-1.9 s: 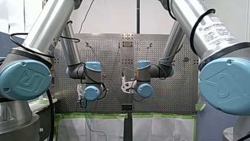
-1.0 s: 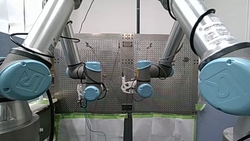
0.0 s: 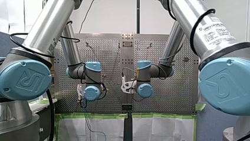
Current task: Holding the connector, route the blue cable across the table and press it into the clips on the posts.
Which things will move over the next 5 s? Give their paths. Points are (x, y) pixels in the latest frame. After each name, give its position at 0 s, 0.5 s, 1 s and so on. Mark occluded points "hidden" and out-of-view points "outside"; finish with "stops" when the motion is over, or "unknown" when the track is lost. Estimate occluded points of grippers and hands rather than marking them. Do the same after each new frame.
blue cable with connector: (96, 109) (96, 109) (96, 109) (96, 109) (96, 110) (95, 111) (95, 111) (95, 110) (95, 105) (96, 100) (96, 94)
robot's left gripper: (102, 85) (102, 85) (102, 85) (102, 85) (101, 87) (101, 87) (101, 87) (100, 87) (99, 79) (95, 72) (94, 58)
robot's right gripper: (134, 84) (134, 84) (134, 84) (134, 84) (133, 88) (134, 99) (134, 99) (134, 99) (130, 85) (125, 67) (123, 58)

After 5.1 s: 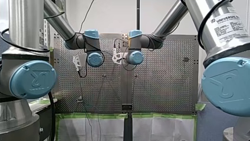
blue cable with connector: (96, 93) (88, 90) (84, 88) (81, 87) (78, 85) (77, 83) stops
robot's left gripper: (94, 56) (90, 47) (89, 48) (84, 46) (83, 46) (81, 43) (80, 43) (78, 43) (78, 46) (79, 46) (79, 47)
robot's right gripper: (123, 59) (120, 57) (114, 54) (111, 55) (109, 49) (108, 41) (106, 42) (106, 46) (106, 47) stops

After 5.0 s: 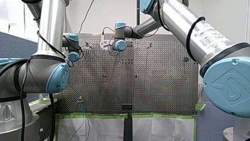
blue cable with connector: (75, 83) (76, 84) (77, 83) (77, 83) (77, 81) (78, 79) (79, 80) (81, 82) (81, 82) stops
robot's left gripper: (79, 47) (79, 50) (79, 53) (79, 51) (81, 46) (82, 44) (89, 44) (91, 43) (94, 43) (96, 45) (95, 46)
robot's right gripper: (108, 46) (109, 48) (110, 50) (110, 50) (110, 50) (110, 50) (111, 51) stops

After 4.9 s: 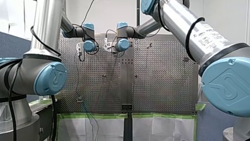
blue cable with connector: (82, 84) (81, 84) (80, 84) (80, 85) (83, 88) (85, 91) (86, 93) (87, 92) (88, 92) stops
robot's left gripper: (95, 46) (95, 47) (93, 49) (92, 48) (94, 59) (95, 68) (94, 68) (94, 65) (95, 63) stops

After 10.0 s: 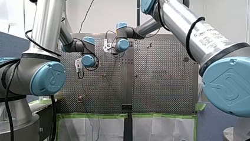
robot's right gripper: (113, 52) (113, 53) (114, 54) (114, 56) (114, 58) stops

